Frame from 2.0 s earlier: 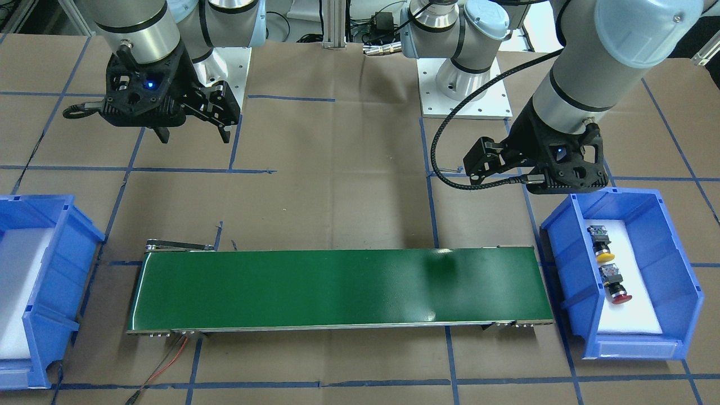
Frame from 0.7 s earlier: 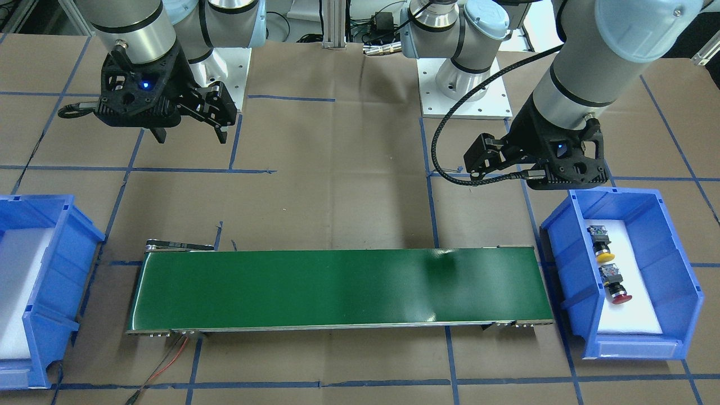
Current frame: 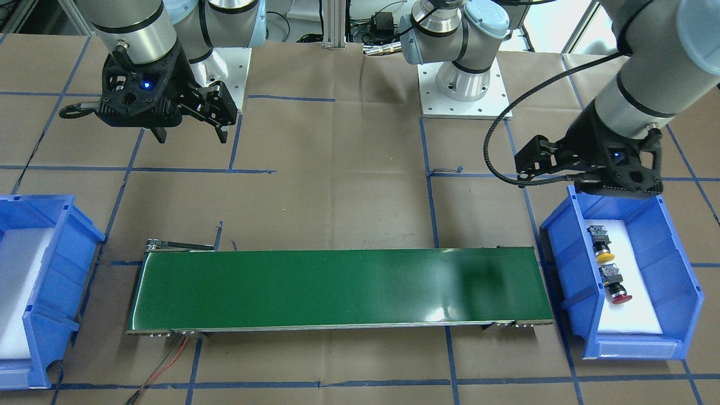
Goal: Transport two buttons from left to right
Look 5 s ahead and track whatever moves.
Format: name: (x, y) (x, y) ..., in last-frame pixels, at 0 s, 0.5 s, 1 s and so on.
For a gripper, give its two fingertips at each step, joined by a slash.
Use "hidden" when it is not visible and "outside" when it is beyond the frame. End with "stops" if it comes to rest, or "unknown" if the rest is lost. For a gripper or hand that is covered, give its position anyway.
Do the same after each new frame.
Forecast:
yellow push button: (601, 243) (601, 243) (601, 243) (601, 243) (601, 243) (601, 243) (601, 243) (604, 241) (631, 228) (655, 218) (635, 225)
robot's left gripper: (573, 189)/(521, 183) (653, 198)/(607, 192) (659, 215)/(615, 211) (646, 226)/(605, 223) (632, 238)/(593, 236) (620, 246)/(583, 244) (615, 248)/(578, 247) (605, 249)/(586, 248) (619, 242)/(602, 241) (666, 223)/(647, 222) (651, 232)/(630, 231)

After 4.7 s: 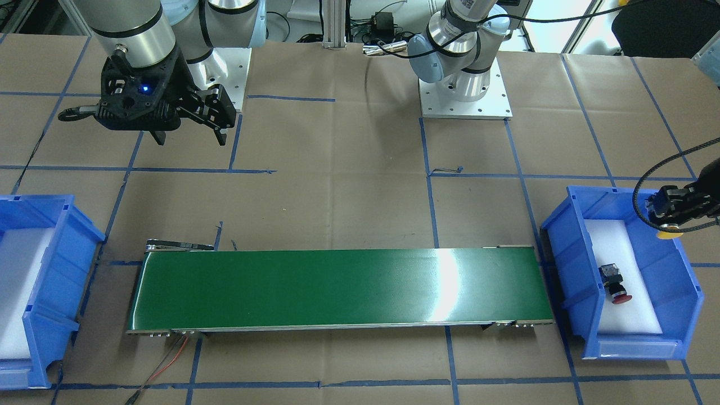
yellow push button: (665, 215) (609, 234) (552, 262) (501, 289) (490, 288) (485, 286) (477, 285) (466, 285) (455, 285) (443, 285) (433, 285)
robot's left gripper: (670, 222)/(651, 221) (618, 242)/(597, 241) (550, 268)/(529, 269) (509, 291)/(489, 291) (500, 288)/(481, 288) (496, 283)/(478, 285) (521, 284)/(481, 288) (553, 264)/(502, 267) (613, 252)/(559, 254) (687, 246)/(636, 244) (702, 252)/(655, 250)

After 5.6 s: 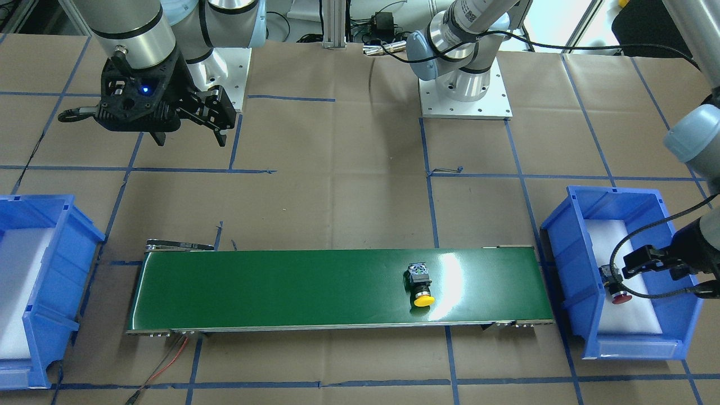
yellow push button: (420, 285) (409, 285) (398, 286) (387, 286) (376, 286) (365, 286) (354, 286) (342, 286) (331, 287) (319, 287) (306, 287)
red push button: (614, 283) (614, 283) (614, 283) (614, 283) (629, 281) (647, 277) (632, 275) (591, 274) (550, 272) (523, 275) (509, 277)
robot's left gripper: (671, 276)/(627, 274) (644, 278)/(602, 277) (634, 281)/(594, 280) (630, 283)/(592, 282) (618, 286)/(600, 285) (637, 285)/(619, 284) (682, 265)/(662, 264) (662, 272)/(640, 270) (558, 273)/(536, 269) (517, 271)/(496, 267) (522, 277)/(503, 273)
robot's right gripper: (220, 142)/(165, 141) (220, 142)/(165, 141) (221, 142)/(166, 142) (222, 145)/(167, 144) (223, 145)/(168, 145) (222, 144)/(168, 144) (223, 145)/(168, 144) (223, 146)/(168, 146) (225, 161)/(171, 161) (225, 185)/(171, 185) (227, 210)/(174, 210)

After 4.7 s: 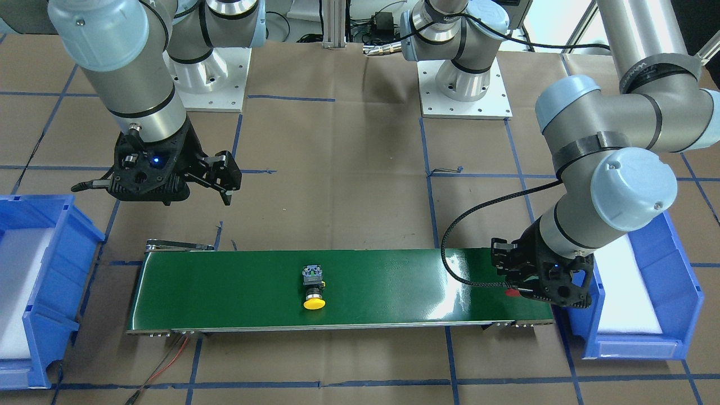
yellow push button: (313, 287) (300, 288) (288, 288) (275, 288) (262, 288) (250, 288) (238, 289) (226, 290) (214, 291) hidden hidden
red push button: (511, 276) (507, 279) (502, 281) (496, 281) (489, 281) (477, 282) (465, 282) (454, 282) (442, 282) (432, 283) (421, 283)
robot's left gripper: (519, 274)/(499, 270) (519, 279)/(500, 275) (512, 280)/(493, 276) (519, 281)/(495, 277) (559, 272)/(509, 265) (555, 220)/(502, 217) (522, 179)/(470, 178) (517, 169)/(465, 168) stops
robot's right gripper: (226, 200)/(172, 200) (229, 213)/(177, 213) (230, 227)/(177, 228) (231, 235)/(179, 236) (231, 256)/(179, 257) (231, 280)/(182, 279) (236, 279)/(190, 276) (239, 281)/(194, 277) (234, 283)/(204, 282) (185, 285)/(163, 284) (25, 259)/outside

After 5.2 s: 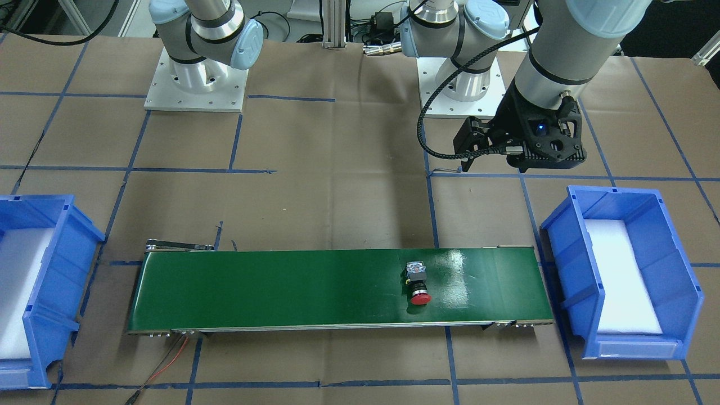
red push button: (417, 283) (407, 283) (396, 283) (385, 284) (375, 284) (364, 285) (352, 285) (340, 285) (328, 285) (317, 286) (304, 286)
robot's right gripper: outside (1, 255)/outside (34, 257)/(13, 258) (42, 248)/(23, 248) (44, 248)/(20, 249) (37, 247)/outside (2, 240)/outside (69, 245)/(9, 243) (191, 241)/(134, 237) (222, 239)/(167, 236) (229, 255)/(177, 252)

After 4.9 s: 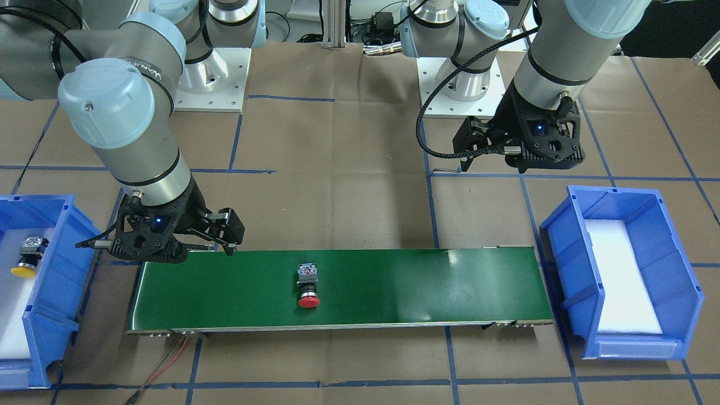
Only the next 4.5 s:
red push button: (307, 286) (295, 286) (283, 286) (271, 286) (259, 286) (247, 286) (235, 287) (207, 289) (178, 291) hidden
robot's right gripper: (228, 249)/(175, 246) (234, 273)/(183, 270) (246, 287)/(198, 285) (248, 289)/(201, 287) (250, 284)/(203, 281) (252, 279)/(207, 276) (254, 276)/(211, 273) (246, 277)/(215, 276) (211, 281)/(189, 281) (80, 272)/(52, 272)

